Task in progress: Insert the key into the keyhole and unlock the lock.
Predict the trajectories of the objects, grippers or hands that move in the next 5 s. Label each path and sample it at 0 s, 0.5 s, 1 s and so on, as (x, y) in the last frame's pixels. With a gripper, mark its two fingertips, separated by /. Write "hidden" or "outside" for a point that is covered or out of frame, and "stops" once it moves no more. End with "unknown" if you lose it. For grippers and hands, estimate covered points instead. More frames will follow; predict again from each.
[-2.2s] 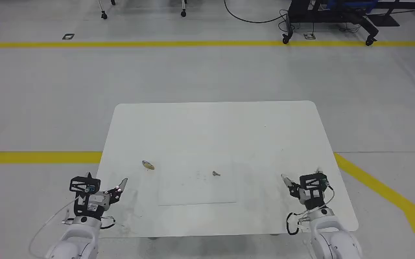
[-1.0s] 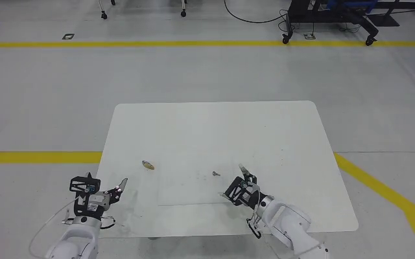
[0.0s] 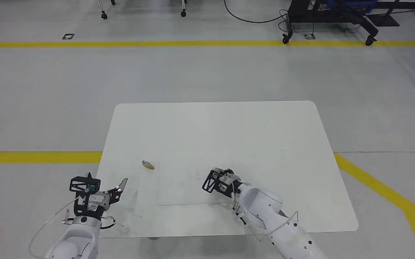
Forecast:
small silver key: hidden (216, 164) (226, 161) (239, 157) (239, 157) (236, 150) (216, 154) (204, 156) (200, 156) (199, 156) (197, 164)
white sheet of paper: (196, 179) (200, 179) (204, 181) (207, 183) stops
robot's left gripper: (87, 174)/(129, 180) (87, 174)/(129, 180) (87, 174)/(129, 180) (87, 174)/(129, 180) (91, 175)/(132, 181) (120, 168)/(154, 176) (168, 172)/(176, 178) (188, 171)/(193, 174) (197, 164)/(201, 164) (198, 160)/(200, 160) (197, 161)/(197, 161)
robot's right gripper: (210, 179)/(216, 168) (213, 167)/(213, 166) (226, 158)/(226, 158) (240, 154)/(240, 154) (240, 154)/(240, 153) (238, 145)/(238, 145) (218, 150)/(218, 150) (207, 151)/(207, 150) (202, 152)/(203, 152) stops

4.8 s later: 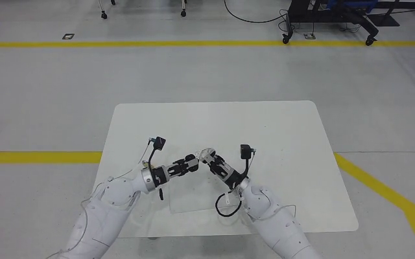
small silver key: (198, 155) (195, 176) (200, 186) (199, 185) (199, 184) (197, 182) (195, 179) (189, 179) (195, 186) (203, 187) (207, 185)
robot's left gripper: (198, 160)/(199, 160) (196, 181)/(196, 181) (199, 192)/(199, 192) (199, 190)/(199, 190) (199, 187)/(199, 188) (197, 186)/(197, 186) (194, 185)/(194, 185) (190, 180)/(190, 180) (192, 193)/(192, 193) (202, 192)/(203, 192) (204, 194)/(204, 194)
robot's right gripper: (201, 151)/(202, 151) (212, 163)/(213, 157) (202, 174)/(203, 168) (198, 179)/(199, 175) (198, 180)/(198, 180) (198, 184)/(198, 183) (204, 174)/(204, 173) (207, 182)/(209, 171) (213, 181)/(213, 175) (208, 185)/(208, 183) (205, 189)/(205, 189)

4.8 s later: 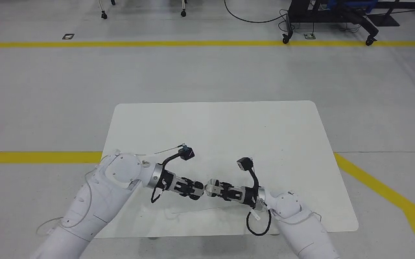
small silver key: (206, 188) (209, 180) (212, 172) (214, 169) (215, 170) (215, 172) (215, 175) (219, 174) (243, 163) (257, 155) (257, 155)
robot's left gripper: (204, 193)/(204, 193) (203, 194)/(204, 194) (193, 162)/(197, 160) (208, 166)/(213, 166) (215, 166)/(215, 166) (209, 169)/(209, 169) (214, 176)/(214, 176) (211, 171)/(214, 173) (140, 149)/(158, 167) (111, 141)/(135, 157) (132, 134)/(140, 173)
robot's right gripper: (206, 188)/(206, 186) (204, 191)/(204, 191) (216, 169)/(216, 169) (215, 168)/(215, 168) (214, 170)/(214, 169) (218, 173)/(217, 172) (215, 178)/(214, 176) (214, 178)/(214, 178) (258, 159)/(258, 158) stops

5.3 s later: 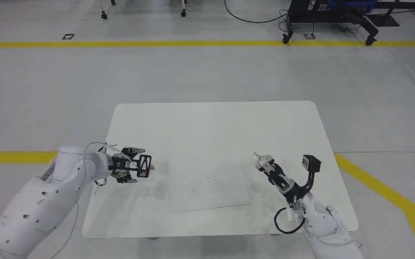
small silver key: (257, 155) (257, 155) (257, 155) (257, 155) (257, 155) (257, 155) (257, 155) (257, 155) (257, 155) (257, 155) (233, 133)
brass padlock: (148, 165) (148, 165) (148, 165) hidden hidden hidden (152, 168) (152, 164) (152, 156) (152, 149) (181, 143)
robot's left gripper: (141, 147)/(135, 184) (151, 153)/(145, 175) (153, 153)/(150, 164) (154, 155)/(154, 156) (162, 165)/(162, 166) (156, 168)/(156, 169) (157, 165)/(155, 168) (155, 162)/(153, 169) (157, 154)/(157, 155) (151, 143)/(151, 143) (183, 143)/(183, 143)
robot's right gripper: (259, 158)/(259, 158) (259, 158)/(259, 158) (259, 158)/(259, 158) (259, 158)/(259, 158) (259, 158)/(259, 158) (259, 158)/(259, 158) (259, 158)/(259, 158) (259, 158)/(259, 158) (259, 158)/(259, 158) (259, 158)/(259, 158) (235, 133)/(235, 133)

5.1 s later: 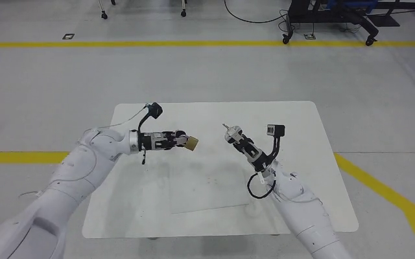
small silver key: (226, 127) (226, 122) (217, 113) (200, 117) (215, 111) (216, 114) (215, 118) (211, 125) stops
brass padlock: (189, 142) (196, 126) (204, 128) (194, 129) (191, 118) (191, 118) (195, 117) (201, 114) stops
robot's left gripper: (188, 139)/(188, 139) (195, 122)/(195, 122) (203, 125)/(203, 125) (200, 120)/(200, 120) (195, 111)/(195, 111) (198, 115)/(198, 114) (198, 108)/(198, 108) (203, 108)/(203, 107) stops
robot's right gripper: (229, 129)/(229, 129) (228, 123)/(228, 123) (219, 115)/(219, 115) (204, 119)/(204, 119) (216, 114)/(216, 114) (213, 118)/(213, 117) (218, 123)/(218, 123) (212, 126)/(212, 126) (210, 126)/(210, 126) stops

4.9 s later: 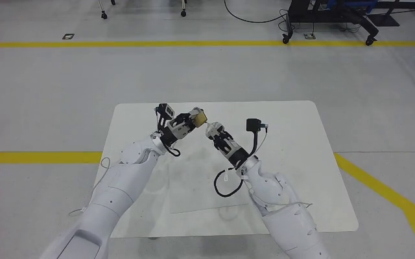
robot's right gripper: (207, 125)/(208, 125) (212, 127)/(212, 127) (212, 128)/(212, 128) (212, 126)/(212, 126) (210, 126)/(210, 126) (210, 125)/(210, 125) (209, 123)/(209, 123) (211, 124)/(211, 124) (211, 125)/(211, 125) (210, 123)/(216, 125) (216, 125)/(216, 125)

